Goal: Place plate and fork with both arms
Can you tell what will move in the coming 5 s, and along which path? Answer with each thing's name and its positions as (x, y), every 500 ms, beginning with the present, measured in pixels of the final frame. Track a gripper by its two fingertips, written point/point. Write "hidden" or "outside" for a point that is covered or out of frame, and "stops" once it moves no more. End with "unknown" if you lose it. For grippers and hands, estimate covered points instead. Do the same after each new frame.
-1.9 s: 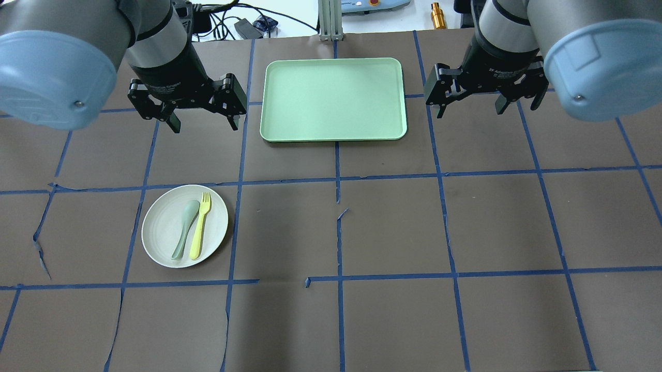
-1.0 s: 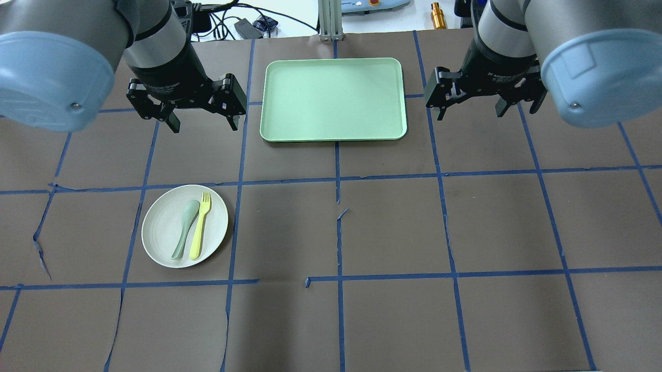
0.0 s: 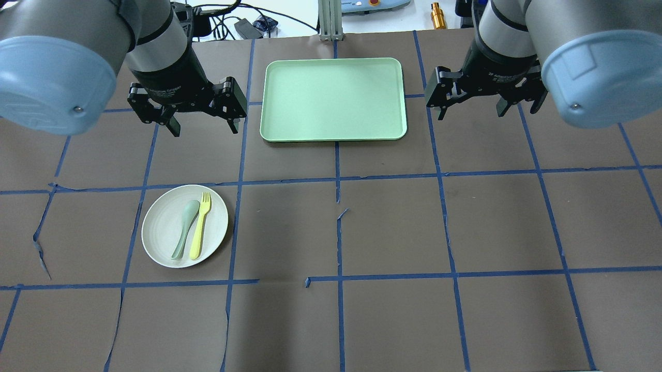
white round plate: (185, 225) (185, 225) (185, 225) (185, 225) (185, 225) (184, 223) (182, 203) (182, 178) (205, 139) (253, 104) (300, 80)
yellow plastic fork: (201, 225) (201, 225) (201, 225) (201, 225) (201, 225) (200, 223) (197, 202) (198, 178) (223, 140) (268, 105) (313, 82)
pale green spoon: (186, 228) (186, 228) (186, 228) (186, 228) (186, 228) (185, 226) (182, 206) (184, 183) (209, 145) (257, 111) (302, 87)
robot's left gripper: (181, 133)/(234, 129) (177, 132)/(229, 129) (131, 157)/(177, 153) (115, 200)/(152, 197) (131, 219)/(161, 217) (144, 224)/(153, 223) (140, 206)/(143, 206) (142, 169)/(144, 169) (170, 139)/(172, 138) (219, 103)/(221, 103) (265, 85)/(267, 84)

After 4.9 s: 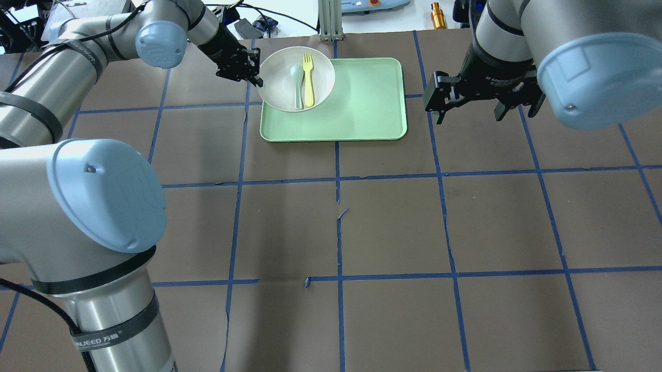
white round plate: (296, 79) (324, 85) (332, 92) stops
yellow plastic fork: (308, 81) (337, 87) (343, 94) stops
pale green spoon: (298, 86) (326, 92) (332, 98) stops
robot's left gripper: (258, 85)/(259, 85) (293, 92)/(294, 91) (299, 98)/(300, 98) (294, 99)/(307, 95) (265, 97)/(293, 88) (206, 118)/(244, 111) (174, 133)/(222, 122) (160, 152)/(213, 141) (161, 155)/(213, 144) stops
robot's right gripper: (441, 119)/(495, 116) (441, 119)/(495, 117) (441, 119)/(495, 117) (441, 119)/(495, 117) (441, 120)/(495, 117) (441, 120)/(495, 117) (441, 120)/(495, 117) (440, 121)/(494, 118) (420, 107)/(469, 103) (378, 87)/(419, 85) (347, 90)/(381, 88)

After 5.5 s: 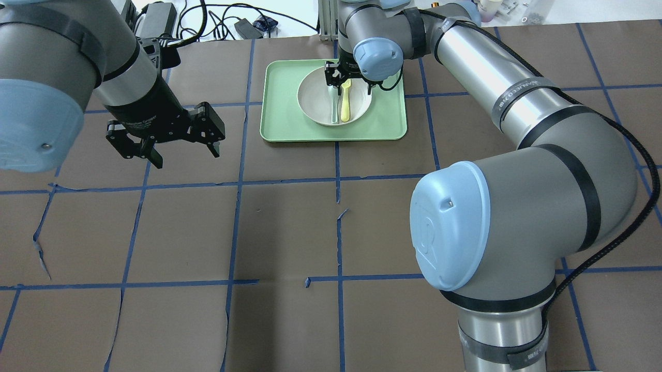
yellow plastic fork: (345, 97) (345, 97) (345, 97) (346, 97) (349, 97) (357, 94) (367, 91) (378, 90) (384, 94) (380, 99) (376, 101)
robot's right gripper: (343, 91)/(370, 91) (344, 92)/(361, 93) (343, 97)/(360, 98) (344, 98)/(359, 99) (348, 100)/(354, 101) (349, 98)/(353, 98) (358, 95)/(362, 95) (380, 94)/(383, 94) (383, 99)/(386, 99) (377, 104)/(390, 102) (371, 102)/(399, 100)

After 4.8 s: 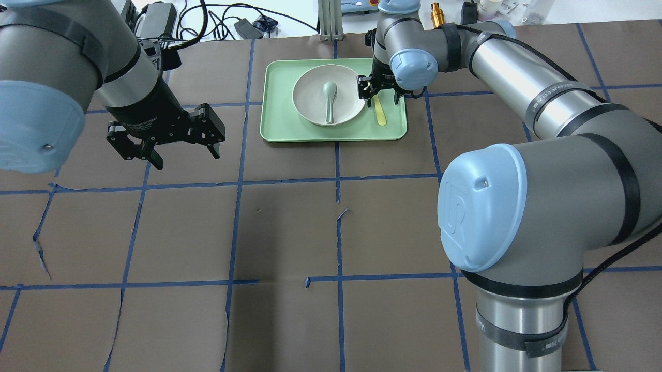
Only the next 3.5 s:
robot's left gripper: (164, 165)/(215, 154) (164, 165)/(215, 154) (163, 163)/(214, 153) (162, 163)/(214, 152) (162, 163)/(214, 153) (157, 153)/(210, 143) (177, 143)/(232, 137) (182, 144)/(236, 139)
robot's right gripper: (373, 104)/(397, 101) (373, 99)/(402, 95) (402, 101)/(441, 93) (434, 139)/(483, 131) (441, 149)/(494, 140) (447, 149)/(504, 140) stops

